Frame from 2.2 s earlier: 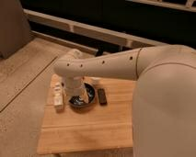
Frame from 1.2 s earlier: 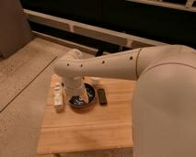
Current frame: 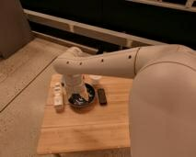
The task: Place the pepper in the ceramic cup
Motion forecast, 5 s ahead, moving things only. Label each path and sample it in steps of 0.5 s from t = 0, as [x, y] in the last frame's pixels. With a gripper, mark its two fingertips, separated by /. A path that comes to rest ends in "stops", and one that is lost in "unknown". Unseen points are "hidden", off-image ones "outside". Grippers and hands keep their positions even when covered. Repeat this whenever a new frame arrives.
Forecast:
red chili pepper: hidden [78, 80] [78, 80] [78, 80] [78, 80] [78, 80] [78, 80] [78, 80] [78, 80] [80, 80] [84, 78]
robot's right gripper: [68, 103]/[86, 101] [73, 86]/[90, 83] [70, 75]/[85, 70] [68, 72]/[83, 67] [69, 73]/[83, 70] [71, 74]/[85, 73] [72, 76]/[86, 75] [74, 80]/[88, 79] [74, 84]/[88, 83] [78, 87]/[84, 86] [81, 85]/[82, 85]

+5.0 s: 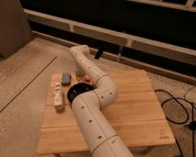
red chili pepper: [84, 78] [84, 78] [84, 78] [84, 78] [84, 78] [84, 78] [84, 77] [83, 75] [81, 71] [77, 68] [76, 71]
robot's right gripper: [81, 85]/[82, 85] [81, 76]/[82, 76] [79, 75]/[87, 72] [77, 79]/[91, 73] [78, 83]/[91, 76] [79, 86]/[91, 80] [84, 84]/[87, 83] [83, 79]/[84, 79] [80, 74]/[81, 74] [77, 72]/[78, 71] [76, 75]/[77, 75]

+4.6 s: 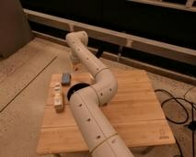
red chili pepper: [76, 68] [76, 72] [78, 70] [78, 69] [71, 70] [63, 72] [60, 71] [57, 70] [62, 72] [72, 74] [79, 74]
robot's right gripper: [76, 72]/[77, 71] [76, 76]/[77, 75] [77, 75]/[78, 74] [81, 72]/[82, 72] [71, 75]/[72, 74] [63, 76]/[64, 75] [59, 75]/[60, 75] [56, 74]/[57, 73] [61, 75]/[62, 74] [73, 77]/[74, 76] [80, 77]/[81, 77]

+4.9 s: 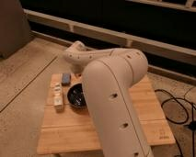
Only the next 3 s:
red chili pepper: [78, 74] [85, 75] [88, 75] [92, 72] hidden hidden hidden
robot's right gripper: [79, 77]/[80, 77] [86, 79]/[87, 78] [87, 79]/[88, 79] [94, 74]/[95, 74] [95, 75]/[96, 75] [96, 77]/[97, 77] [94, 79]/[96, 79]

